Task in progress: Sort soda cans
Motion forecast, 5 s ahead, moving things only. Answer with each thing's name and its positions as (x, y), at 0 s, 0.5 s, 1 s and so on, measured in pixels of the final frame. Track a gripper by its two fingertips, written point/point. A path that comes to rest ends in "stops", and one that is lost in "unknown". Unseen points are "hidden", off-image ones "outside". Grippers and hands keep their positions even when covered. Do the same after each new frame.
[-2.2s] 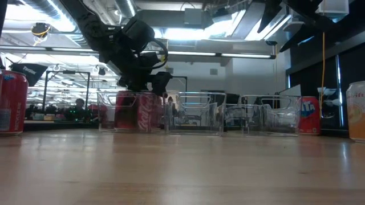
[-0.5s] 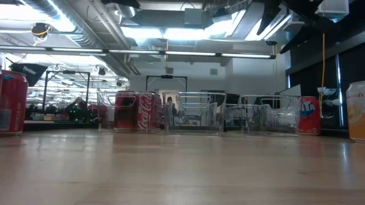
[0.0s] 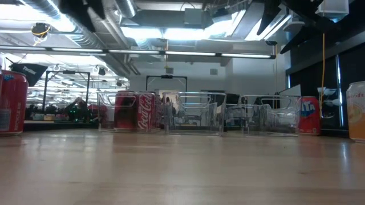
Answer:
red Fanta can: (10, 102) (10, 102) (10, 102) (10, 102) (10, 102) (4, 102) (2, 102) (19, 100) (61, 89) (103, 92) (139, 88)
robot's left gripper: (95, 32)/(103, 22) (69, 43)/(76, 40) (60, 61)/(62, 60) (29, 76)/(27, 77) (31, 77)/(27, 78) outside outside (16, 82)/(11, 83) (56, 76)/(55, 73) (97, 81)/(92, 77) (128, 77)/(126, 70)
robot's right gripper: (282, 51)/(260, 32) (282, 50)/(259, 31) (282, 50)/(259, 31) (281, 50)/(259, 30) (284, 56)/(261, 37) (283, 61)/(260, 41) (283, 61)/(260, 41) (283, 61)/(260, 41) (283, 62)/(260, 42) (269, 76)/(242, 52) (250, 77)/(228, 48)

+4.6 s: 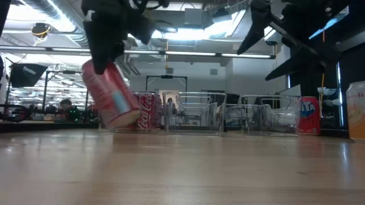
red Fanta can: (111, 93) (146, 86) (174, 79) (181, 78) (190, 69) (199, 59) (204, 54) (196, 63) (198, 75) (200, 91) (199, 103)
robot's left gripper: (104, 80)/(100, 75) (137, 76)/(137, 69) (158, 71)/(158, 61) (173, 66)/(172, 56) (182, 79)/(183, 71) (190, 77)/(193, 69) (200, 35)/(205, 27) (189, 47)/(197, 44) (193, 63)/(201, 61) (196, 75)/(204, 75) (197, 95)/(205, 96)
robot's right gripper: (264, 76)/(238, 50) (243, 77)/(222, 49) (210, 69)/(210, 69) (207, 87)/(207, 87) (205, 105)/(205, 104) (206, 108)/(206, 108) (228, 98)/(228, 97) (234, 118)/(233, 117) stops

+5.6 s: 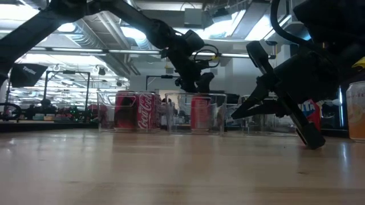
robot's left gripper: (200, 97)/(209, 98) (198, 77)/(208, 77) (181, 51)/(188, 48) (170, 47)/(177, 41) (165, 41)/(172, 36) (165, 41)/(172, 36) (165, 44)/(172, 40) (165, 47)/(171, 45) stops
robot's right gripper: (233, 120)/(233, 120) (233, 119)/(233, 119) (232, 117)/(231, 117) (233, 67)/(233, 67) (251, 40)/(248, 38) (288, 67)/(274, 64) (304, 79)/(287, 80) (312, 89)/(296, 92) (322, 93)/(304, 97) (316, 95)/(299, 98) (321, 105)/(303, 107)

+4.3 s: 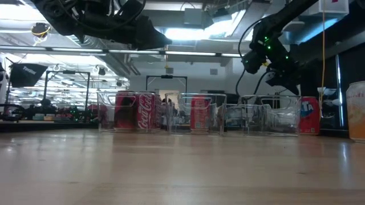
red Fanta can: (309, 116) (309, 116) (309, 116) (297, 106) (278, 89) (258, 72) (222, 67) (206, 78) (208, 96) (209, 108) (209, 112)
robot's right gripper: (318, 91)/(301, 94) (319, 101)/(302, 103) (320, 106)/(303, 108) (320, 105)/(304, 106) (306, 85)/(291, 86) (274, 64)/(261, 62) (228, 57)/(214, 50) (222, 72)/(206, 64) (223, 85)/(206, 78) (222, 101)/(204, 95) (222, 102)/(202, 95)

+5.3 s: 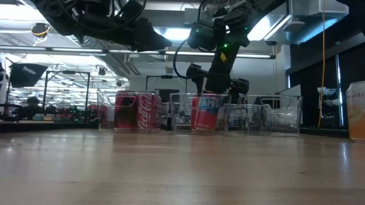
robot's left gripper: (165, 47)/(171, 44) (165, 47)/(171, 44) (165, 48)/(171, 44) (168, 42)/(174, 37) (158, 64)/(162, 57) (107, 39)/(117, 27) (58, 37)/(63, 28) (41, 36)/(33, 26) outside outside outside
robot's right gripper: (222, 102)/(200, 94) (219, 87)/(198, 78) (234, 69)/(208, 55) (236, 101)/(207, 72) (234, 113)/(212, 75) (246, 128)/(223, 92) stops

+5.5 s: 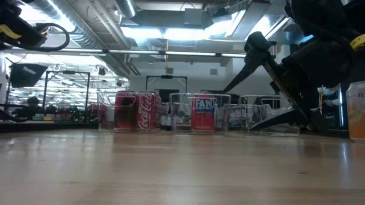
red Fanta can: hidden hidden hidden hidden hidden (13, 77) (75, 74) (137, 71) (174, 79) (175, 99) (177, 106)
clear plastic bin: (200, 114) (200, 114) (200, 114) (200, 114) (200, 114) (200, 114) (200, 114) (200, 114) (200, 114) (197, 114) (193, 113)
robot's left gripper: outside outside outside outside outside (6, 73)/outside (98, 54)/(102, 47) (152, 63)/(158, 61) (169, 75)/(176, 76) (169, 94)/(175, 97) (170, 100)/(177, 104)

